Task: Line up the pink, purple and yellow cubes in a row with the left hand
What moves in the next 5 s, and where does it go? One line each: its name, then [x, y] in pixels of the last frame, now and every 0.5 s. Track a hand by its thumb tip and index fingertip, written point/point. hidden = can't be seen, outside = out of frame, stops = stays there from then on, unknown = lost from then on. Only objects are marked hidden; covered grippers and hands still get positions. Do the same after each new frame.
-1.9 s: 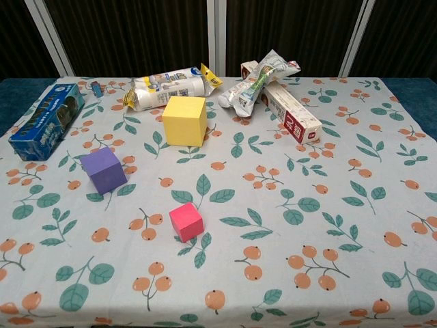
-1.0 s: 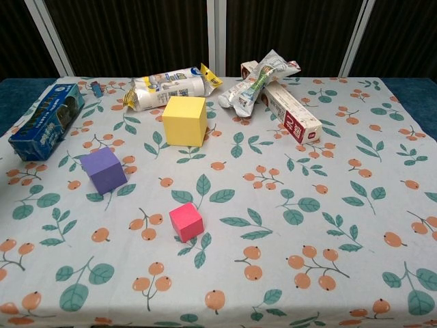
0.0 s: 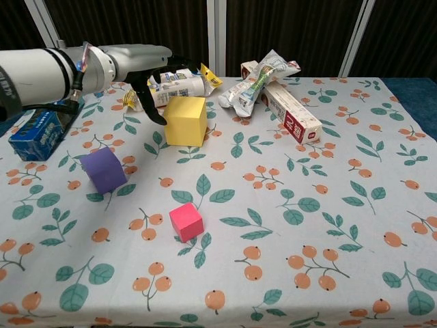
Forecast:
yellow cube: [185, 121] [183, 122] [184, 125] [178, 136] [171, 145] stops
purple cube: [104, 170] [104, 170] [104, 170] [104, 170] [104, 170] [104, 170] [104, 170] [95, 169] [96, 169] [106, 145] [125, 139]
five-fingered robot hand: [165, 123]/[196, 72] [175, 131]/[191, 91] [181, 137]/[190, 99] [172, 145]/[191, 98] [142, 157]/[180, 99] [119, 175]/[161, 111] [105, 182]/[143, 122] [84, 181]/[114, 134] [85, 181]/[100, 147] [96, 156]/[107, 126] [117, 149]/[129, 121]

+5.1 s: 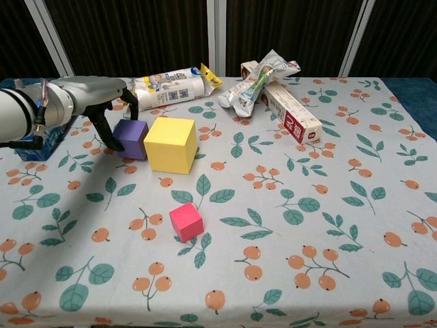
purple cube: [130, 139] [139, 144] [142, 147] stops
pink cube: [186, 222] [186, 222] [186, 222] [186, 222] [186, 222] [186, 222] [186, 222] [186, 222] [163, 187] [91, 133] [101, 131]
five-fingered robot hand: [122, 149]/[134, 121] [132, 154]/[143, 126] [137, 158]/[154, 123] [133, 153]/[161, 106] [120, 157]/[161, 115] [135, 215]/[192, 188] [156, 225]/[204, 206] [167, 227]/[199, 213] [148, 194]/[170, 174] [82, 142]/[94, 118] [94, 138]/[103, 118]

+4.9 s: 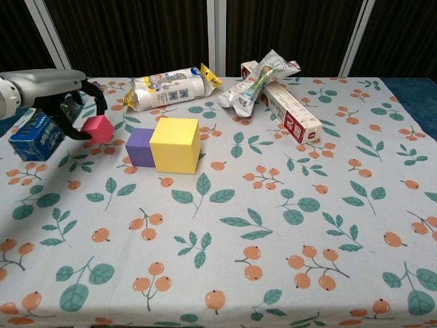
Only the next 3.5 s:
pink cube: [98, 129] [115, 138] [119, 143] [123, 147] [125, 148] [125, 148] [126, 148] [131, 149]
five-fingered robot hand: [90, 137]/[100, 116] [108, 144]/[117, 125] [114, 150]/[124, 131] [117, 153]/[128, 133] [113, 154]/[132, 127] [96, 142]/[123, 106] [106, 142]/[133, 102] [119, 146]/[148, 106]

